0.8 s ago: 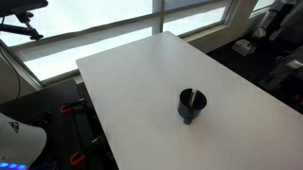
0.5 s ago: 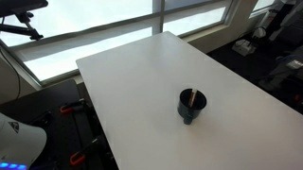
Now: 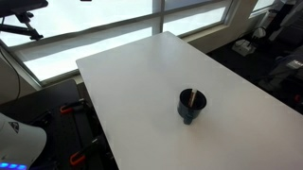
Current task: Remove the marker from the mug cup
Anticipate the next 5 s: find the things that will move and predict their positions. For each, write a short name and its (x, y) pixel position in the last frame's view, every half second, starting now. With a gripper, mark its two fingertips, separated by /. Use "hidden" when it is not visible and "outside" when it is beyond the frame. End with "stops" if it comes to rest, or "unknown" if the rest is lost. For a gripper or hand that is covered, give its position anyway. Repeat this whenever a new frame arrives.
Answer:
gripper: (89, 0)/outside (113, 46)/(112, 26) (115, 53)/(114, 31) (160, 65)/(145, 48) (207, 84)/(181, 69) (219, 93)/(192, 79) (218, 92)/(192, 79) (223, 88)/(197, 81) (213, 78)/(192, 72) (204, 84)/(184, 74) (204, 90)/(184, 79)

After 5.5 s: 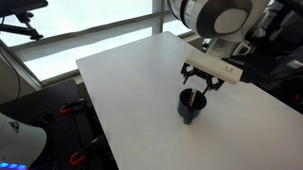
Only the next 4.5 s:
white and brown marker: (191, 101) (193, 102) (194, 102) (194, 102) (193, 102) (192, 95) (192, 76) (188, 67) (178, 68) (176, 73)
gripper: (203, 93)/(186, 84) (205, 98)/(190, 91) (206, 96)/(193, 90) (203, 93)/(199, 91) (201, 93)/(197, 91) (202, 85)/(197, 83) (202, 65)/(197, 63) (196, 56)/(191, 54) (184, 58)/(180, 57) (181, 67)/(178, 65)

